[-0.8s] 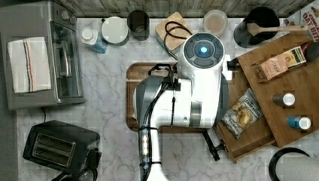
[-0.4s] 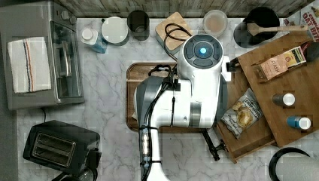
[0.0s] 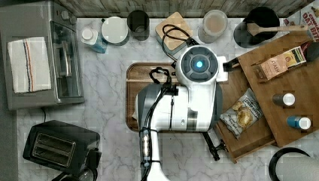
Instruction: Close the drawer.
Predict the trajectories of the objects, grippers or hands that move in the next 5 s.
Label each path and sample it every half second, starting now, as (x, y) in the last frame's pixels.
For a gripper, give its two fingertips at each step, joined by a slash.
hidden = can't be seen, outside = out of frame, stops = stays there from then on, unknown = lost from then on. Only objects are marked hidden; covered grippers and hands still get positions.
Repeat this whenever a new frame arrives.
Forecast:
wooden drawer with black handle: (238, 111) (238, 111) (238, 111) (238, 111) (238, 111) (238, 111) (238, 111) (239, 110) (241, 109) (249, 105) (265, 98)
bag of potato chips: (242, 114) (242, 114) (242, 114) (242, 114) (242, 114) (242, 114) (242, 114) (243, 113) (244, 113) (252, 110) (267, 104)
gripper: (190, 80)/(186, 77) (177, 91)/(173, 89) (171, 94)/(166, 95) (170, 99)/(166, 100) (173, 111)/(170, 112) (179, 123)/(175, 125) (185, 127)/(181, 128) (198, 133)/(195, 135) (204, 132)/(200, 134) (209, 124)/(206, 127) (221, 108)/(218, 110)

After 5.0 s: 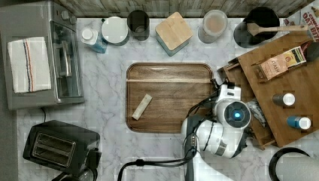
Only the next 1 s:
wooden drawer with black handle: (265, 98) (271, 95) (277, 92)
gripper: (221, 108)/(218, 110) (235, 100)/(232, 102) (236, 97)/(233, 99)

